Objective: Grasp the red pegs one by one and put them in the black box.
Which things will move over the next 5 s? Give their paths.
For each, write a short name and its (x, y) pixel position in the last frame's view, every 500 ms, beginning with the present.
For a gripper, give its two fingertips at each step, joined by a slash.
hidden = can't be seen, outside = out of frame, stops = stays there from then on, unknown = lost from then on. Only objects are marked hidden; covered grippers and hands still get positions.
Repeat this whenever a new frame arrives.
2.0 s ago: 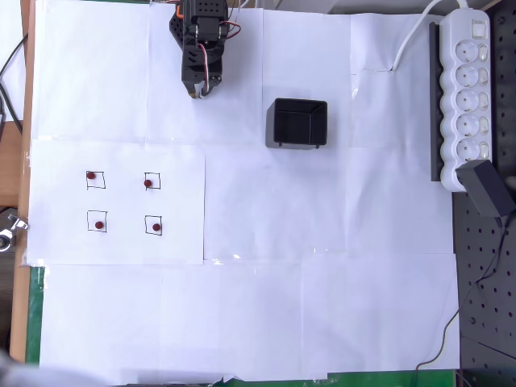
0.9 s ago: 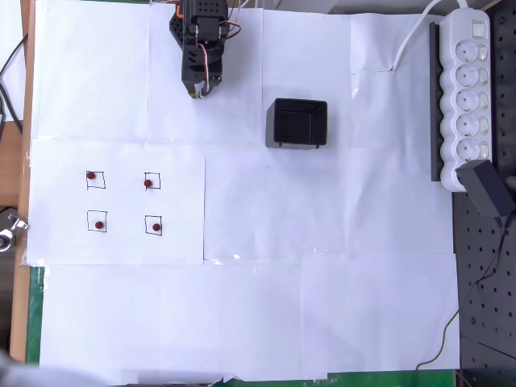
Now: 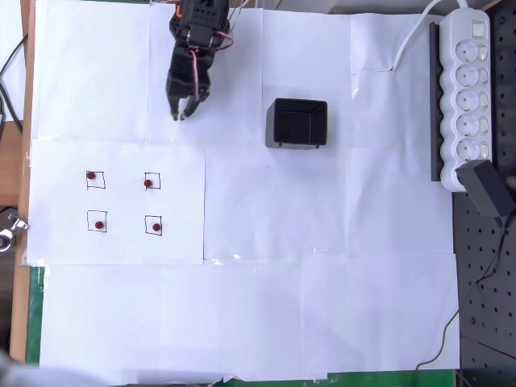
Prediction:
red peg: (148, 183) (148, 183) (148, 183) (148, 183) (148, 184) (148, 185) (164, 176) (231, 143) (290, 111) hidden hidden
black robot gripper: (175, 119)/(181, 119) (148, 136)/(159, 140) (154, 156)/(169, 160) (147, 174)/(162, 179) (143, 181)/(157, 187) (139, 185)/(153, 189) (158, 177)/(167, 180) (225, 144)/(234, 147) (284, 116)/(297, 118) (283, 129)/(305, 130) (236, 149)/(263, 150)

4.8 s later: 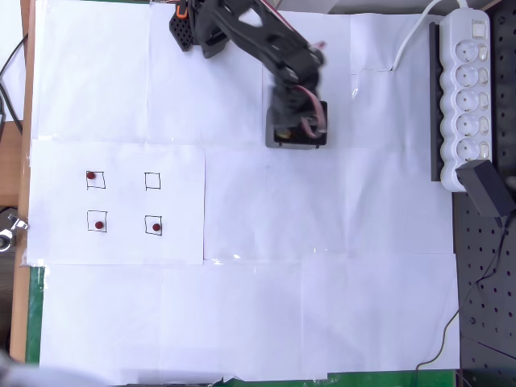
red peg: hidden (281, 143) (281, 143) (281, 143) (281, 143) (281, 143) (281, 143) (281, 143) (281, 143) hidden (280, 132)
red peg: (156, 227) (156, 227) (156, 227) (156, 227) (156, 227) (155, 227) (174, 214) (240, 164) (297, 121) hidden (282, 127)
black robot gripper: (282, 137)/(310, 137) (166, 167)/(194, 169) (153, 198)/(178, 203) (150, 219)/(173, 225) (148, 227)/(170, 232) (149, 228)/(163, 231) (168, 214)/(178, 216) (234, 164)/(244, 167) (288, 121)/(300, 125) (270, 129)/(288, 134) (199, 152)/(230, 154)

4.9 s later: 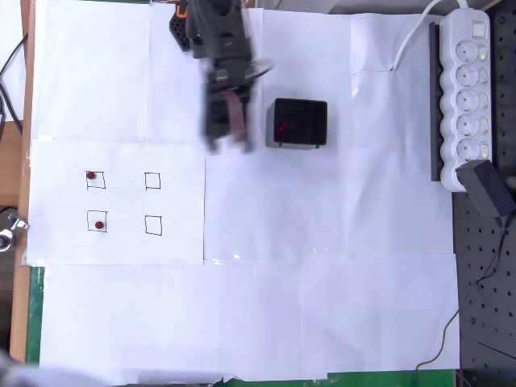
red peg: (90, 175) (90, 175) (90, 175) (90, 175) (90, 175) (90, 175) (131, 165) (232, 139) (290, 121) (283, 122) (278, 123)
black robot gripper: (214, 152)/(246, 152) (141, 152)/(167, 161) (94, 155)/(117, 171) (86, 165)/(108, 181) (83, 172)/(100, 185) (85, 174)/(96, 180) (125, 164)/(135, 169) (226, 138)/(235, 141) (273, 127)/(286, 129) (239, 145)/(260, 146) (200, 163)/(226, 165)

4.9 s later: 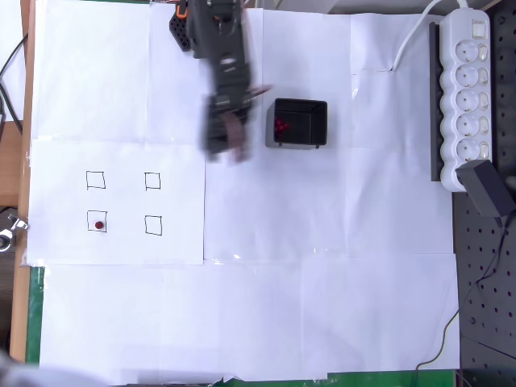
red peg: (283, 127) (283, 127) (283, 127) (283, 127) (283, 127) (283, 127) (283, 127) (283, 127) (283, 127) (285, 127) (294, 131)
red peg: (98, 225) (98, 225) (98, 225) (98, 225) (98, 225) (100, 225) (104, 226) (144, 210) (220, 166) (287, 122) hidden
black robot gripper: (212, 159)/(239, 160) (150, 179)/(175, 186) (100, 199)/(121, 209) (95, 215)/(116, 226) (93, 222)/(113, 232) (95, 225)/(111, 234) (99, 227)/(110, 232) (139, 210)/(148, 214) (215, 165)/(224, 168) (281, 121)/(292, 124) (282, 125)/(298, 128)

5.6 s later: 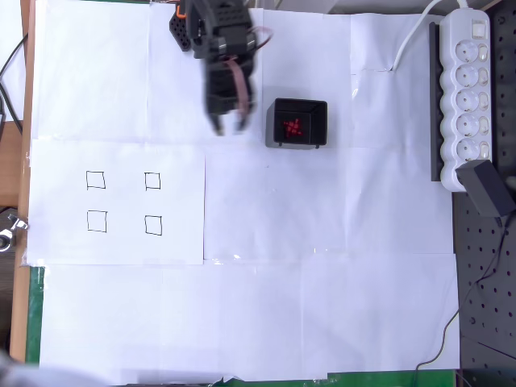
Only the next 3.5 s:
black robot gripper: (219, 134)/(239, 132) (197, 110)/(207, 109) (194, 101)/(201, 101) stops

